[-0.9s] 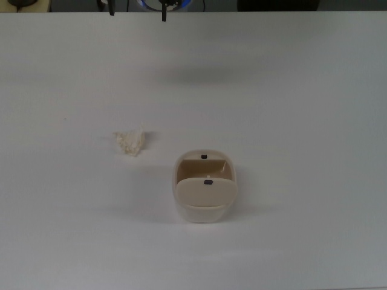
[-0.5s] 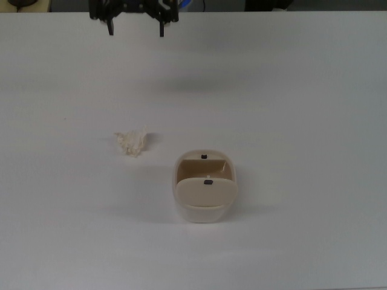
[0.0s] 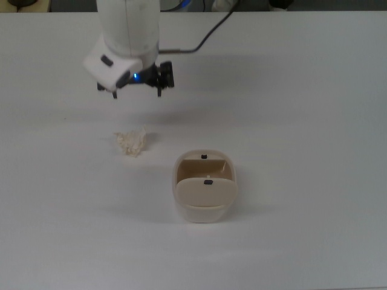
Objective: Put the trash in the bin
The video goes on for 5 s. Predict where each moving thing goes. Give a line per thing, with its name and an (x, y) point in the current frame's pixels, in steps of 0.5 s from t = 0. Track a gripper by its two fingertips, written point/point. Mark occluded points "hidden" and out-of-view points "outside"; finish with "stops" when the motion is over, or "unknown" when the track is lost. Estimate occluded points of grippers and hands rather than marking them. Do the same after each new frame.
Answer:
crumpled white tissue: (132, 143) (132, 143) (134, 144) (139, 144) (164, 149) (200, 174) (206, 179) (210, 182) stops
gripper: (119, 97)/(159, 95) (125, 129)/(160, 127) (137, 133)/(152, 132) (144, 133)/(145, 133) (168, 131)/(168, 131) (198, 158)/(200, 157) (178, 156)/(206, 150) (120, 77)/(165, 77) (109, 27)/(156, 31) (128, 27)/(175, 30) (123, 17)/(171, 20)

